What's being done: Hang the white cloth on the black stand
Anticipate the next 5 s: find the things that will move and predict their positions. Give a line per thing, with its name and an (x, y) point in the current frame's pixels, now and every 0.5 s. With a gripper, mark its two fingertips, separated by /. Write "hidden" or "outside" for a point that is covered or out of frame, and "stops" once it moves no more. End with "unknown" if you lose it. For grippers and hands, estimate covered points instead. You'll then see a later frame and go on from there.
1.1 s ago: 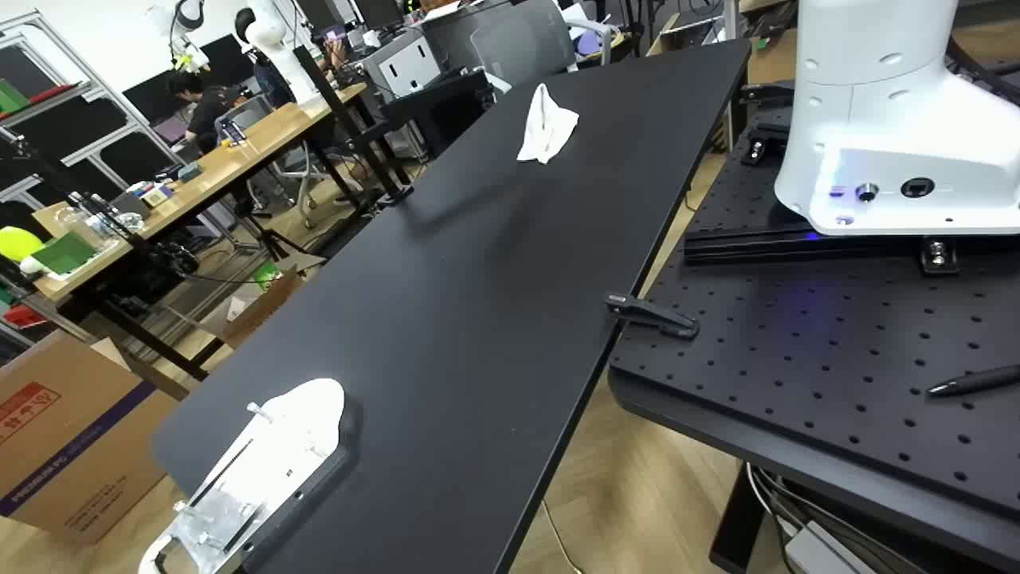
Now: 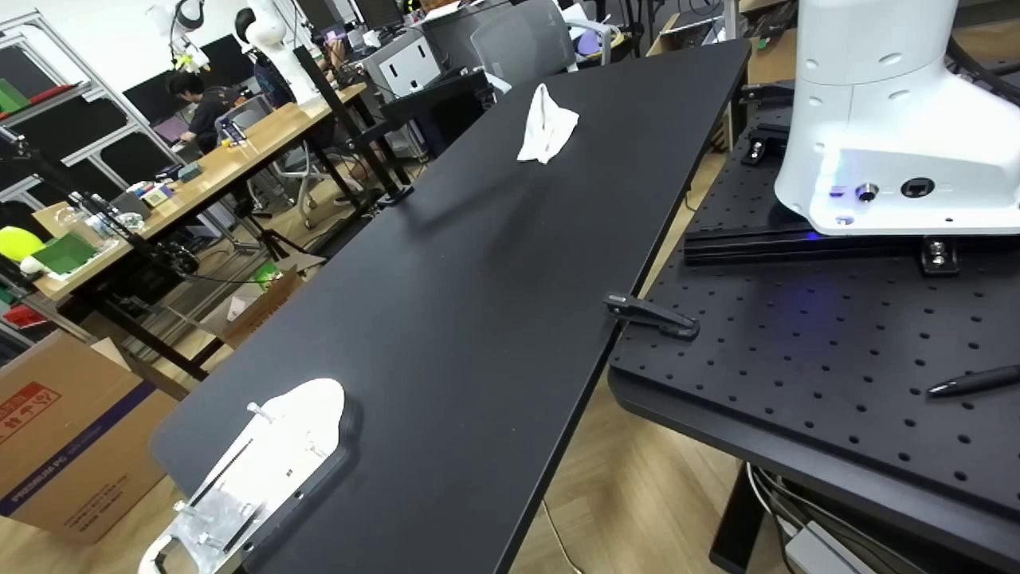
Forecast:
white cloth: (547, 126) (547, 126) (547, 126) (547, 126) (547, 126) (547, 126) (549, 124) (551, 123) (527, 108) (474, 88) (419, 83)
black robot gripper: outside outside (538, 27)/(557, 3) (539, 45)/(558, 18) (536, 78)/(554, 49) (530, 98)/(544, 72) (537, 96)/(547, 79) (543, 94)/(550, 86) (519, 75)/(524, 72) (462, 52)/(467, 49) (404, 54)/(409, 52)

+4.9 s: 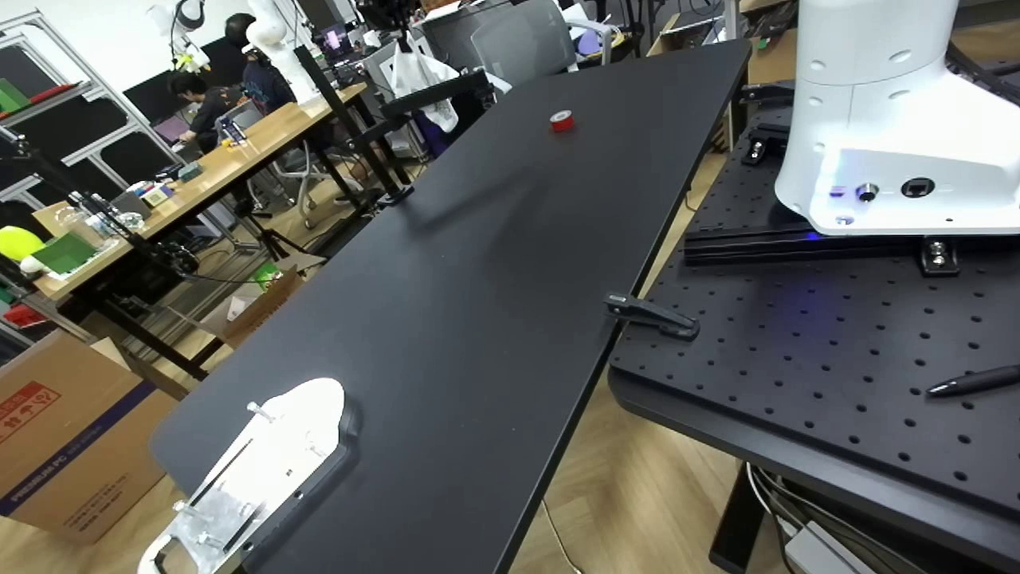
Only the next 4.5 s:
white cloth: (419, 84) (421, 78) (451, 99) (454, 102) (454, 95) (453, 88) (453, 86) (457, 89) stops
black robot gripper: (405, 51)/(410, 49) (402, 72)/(406, 70) (446, 74)/(451, 71) (456, 78)/(460, 75) (451, 83)/(457, 80) (447, 88)/(453, 85) (445, 92)/(455, 86) (442, 91)/(462, 77) (437, 85)/(462, 67) (435, 81)/(461, 64)

